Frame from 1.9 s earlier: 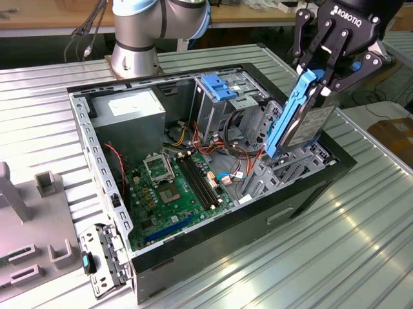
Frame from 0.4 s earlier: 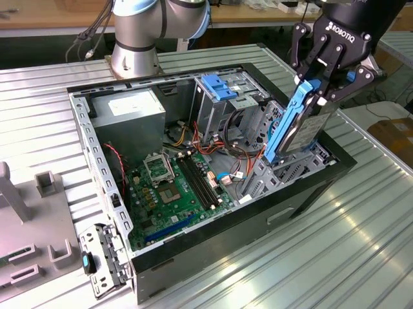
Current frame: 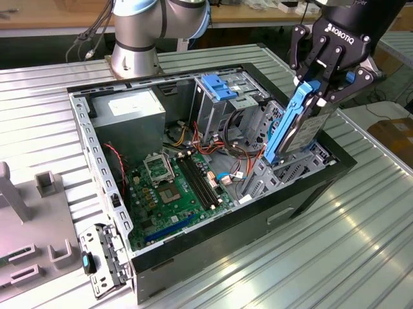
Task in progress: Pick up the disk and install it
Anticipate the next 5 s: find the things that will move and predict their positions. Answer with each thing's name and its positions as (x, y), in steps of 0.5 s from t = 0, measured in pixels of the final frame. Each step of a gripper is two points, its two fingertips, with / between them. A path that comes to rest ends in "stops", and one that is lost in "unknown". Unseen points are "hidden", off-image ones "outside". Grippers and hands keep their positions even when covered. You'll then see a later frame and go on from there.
hard disk in blue caddy: (307, 118) (306, 119) (305, 120) (304, 122) (303, 124) (302, 125) (301, 128) (299, 131) (297, 134) (296, 137) (293, 140)
gripper: (298, 102)/(310, 113) (297, 102)/(309, 113) (296, 103)/(308, 115) (295, 107)/(306, 118) (294, 109)/(306, 120) (295, 109)/(306, 120) (295, 110)/(306, 121) (293, 113)/(305, 124) (291, 117)/(302, 128) (288, 123)/(298, 134) (286, 126)/(296, 137)

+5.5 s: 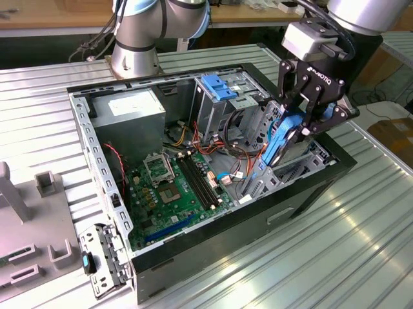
hard disk in blue caddy: (291, 144) (280, 163) (276, 169) stops
gripper: (286, 126)/(296, 137) (284, 125)/(298, 139) (292, 129)/(297, 135) (298, 135)/(298, 135) (298, 136)/(299, 136) (298, 136)/(299, 137) (298, 136)/(299, 137) (301, 135)/(301, 136) (303, 135)/(303, 135) (308, 133)/(308, 133) (317, 129)/(317, 130)

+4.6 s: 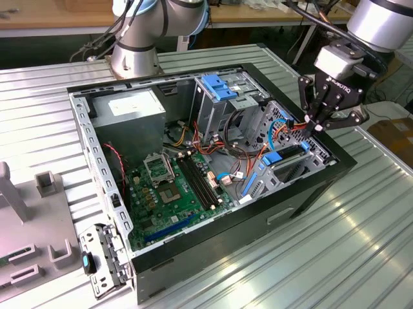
gripper: (311, 132)/(311, 132) (318, 129)/(318, 129) (319, 125)/(325, 129) (318, 124)/(327, 130) (317, 124)/(327, 130) (315, 123)/(325, 128) stops

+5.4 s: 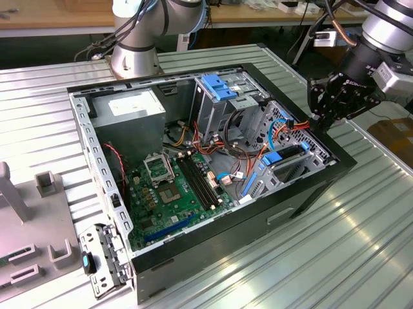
gripper: (313, 125)/(323, 127) (309, 123)/(318, 124) (307, 121)/(317, 122) (307, 122)/(316, 122) stops

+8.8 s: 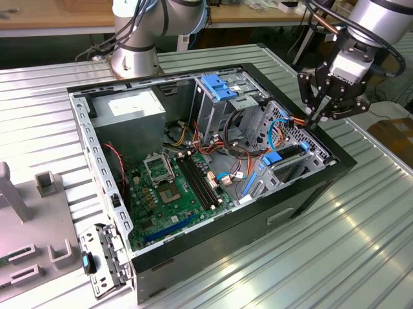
power cable with black connector: (299, 122) (298, 122) (297, 123) (296, 124) (295, 125) (294, 128) (294, 131) (290, 135) (288, 137) stops
gripper: (309, 122)/(313, 124) (308, 123)/(311, 125) (308, 125)/(311, 127) (304, 127)/(307, 129) (303, 127)/(306, 130) (301, 129)/(304, 132) (303, 133)/(306, 136) (298, 138)/(300, 140) (296, 140)/(299, 143) stops

